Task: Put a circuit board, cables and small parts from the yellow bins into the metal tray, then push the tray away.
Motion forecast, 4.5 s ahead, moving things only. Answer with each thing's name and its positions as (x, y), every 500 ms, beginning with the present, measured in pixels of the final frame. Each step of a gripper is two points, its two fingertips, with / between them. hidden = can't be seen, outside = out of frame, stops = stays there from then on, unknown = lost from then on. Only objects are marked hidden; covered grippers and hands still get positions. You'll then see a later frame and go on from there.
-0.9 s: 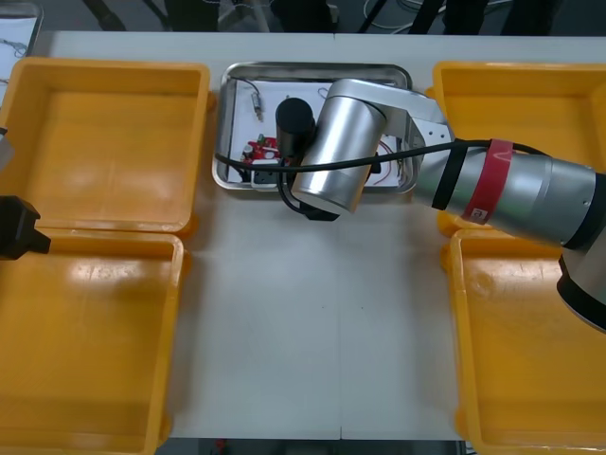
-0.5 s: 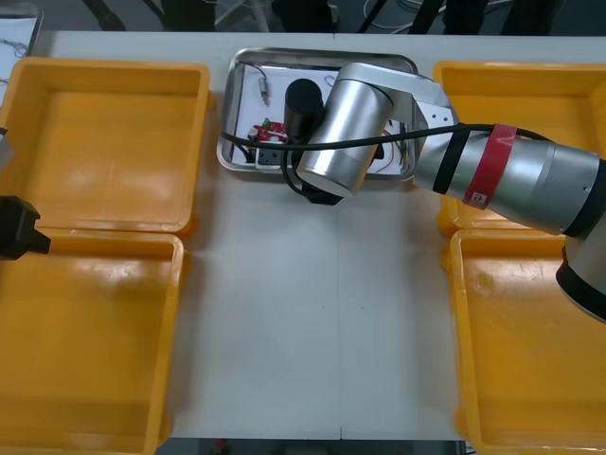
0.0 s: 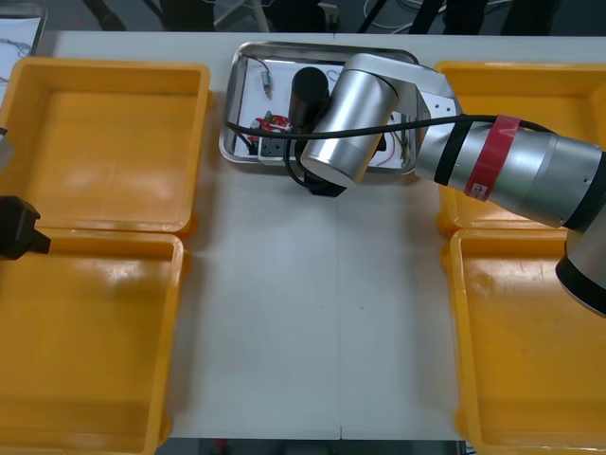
robot's right gripper: (318, 170)/(319, 162) (316, 184)/(319, 156) (321, 188)/(324, 157) (362, 212)/(367, 179) (395, 199)/(413, 169) (477, 207)/(506, 189) (558, 228)/(594, 223) (598, 255)/outside (588, 259)/outside (587, 258)/outside

